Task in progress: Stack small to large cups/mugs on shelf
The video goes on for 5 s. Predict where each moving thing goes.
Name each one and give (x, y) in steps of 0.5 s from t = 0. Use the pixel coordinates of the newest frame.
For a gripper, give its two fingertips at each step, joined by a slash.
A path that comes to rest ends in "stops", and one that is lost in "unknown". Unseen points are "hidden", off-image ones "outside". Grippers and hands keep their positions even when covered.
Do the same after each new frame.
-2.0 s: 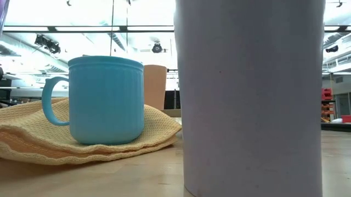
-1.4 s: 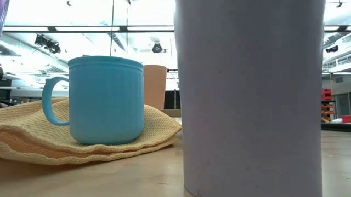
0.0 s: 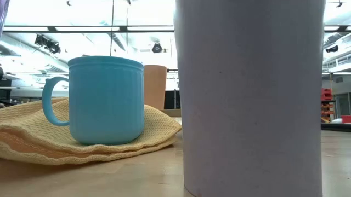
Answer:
beige cup: hidden hidden hidden hidden (194, 86) (191, 85) (191, 86) (191, 88) (190, 89) stops
robot's right gripper: (210, 38)/(210, 38) (199, 67)/(199, 67) (194, 77)/(194, 77) (196, 82)/(196, 82) (193, 82)/(193, 82) (191, 82)/(191, 82) (193, 86)/(193, 86) (192, 87)/(192, 87) (191, 87)/(192, 88) (188, 81)/(189, 83) (190, 79)/(193, 83)

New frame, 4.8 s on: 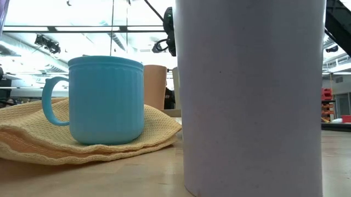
robot's right gripper: (190, 79)/(193, 82) (191, 73)/(194, 77) (200, 51)/(202, 55) (230, 76)/(234, 78) (229, 85)/(234, 88) (226, 92)/(233, 96) (233, 97)/(241, 100) (231, 101)/(238, 103) (236, 107)/(238, 108) (237, 99)/(238, 99) (264, 62)/(265, 62)

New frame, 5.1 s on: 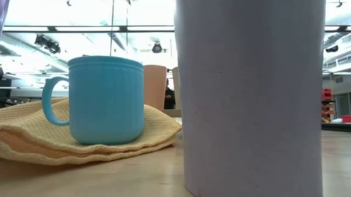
robot's right gripper: (264, 60)/(264, 61) (253, 63)/(254, 64) (248, 62)/(249, 63) (250, 69)/(250, 70) (247, 73)/(247, 74) (247, 74)/(248, 75) (248, 74)/(248, 74) (248, 74)/(248, 75) (254, 79)/(255, 79) (249, 79)/(250, 80) (247, 81)/(250, 82)

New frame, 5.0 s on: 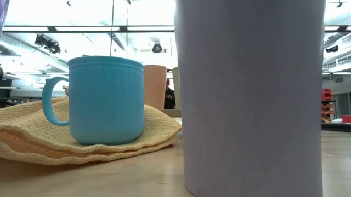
robot's right gripper: (247, 81)/(250, 82) (246, 77)/(252, 82) (241, 69)/(248, 75) (243, 71)/(249, 76) (242, 69)/(249, 76) (244, 71)/(251, 78) (235, 58)/(242, 67) outside outside outside/(249, 6) (258, 0)/(254, 13)

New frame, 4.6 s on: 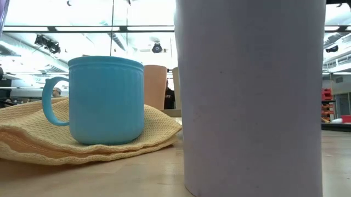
robot's right gripper: outside/(252, 3) (256, 16)/(253, 26) (256, 20)/(256, 26) (272, 22)/(271, 29) (271, 12)/(268, 21) (272, 14)/(268, 23) (274, 32)/(270, 39) (274, 40)/(270, 46) (272, 48)/(271, 49) (267, 41)/(267, 42) (267, 41)/(267, 42)

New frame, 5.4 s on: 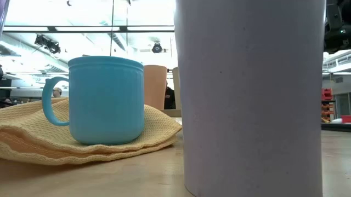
robot's left gripper: outside outside outside outside outside outside outside outside outside (76, 3)/outside (115, 44)/(120, 29)

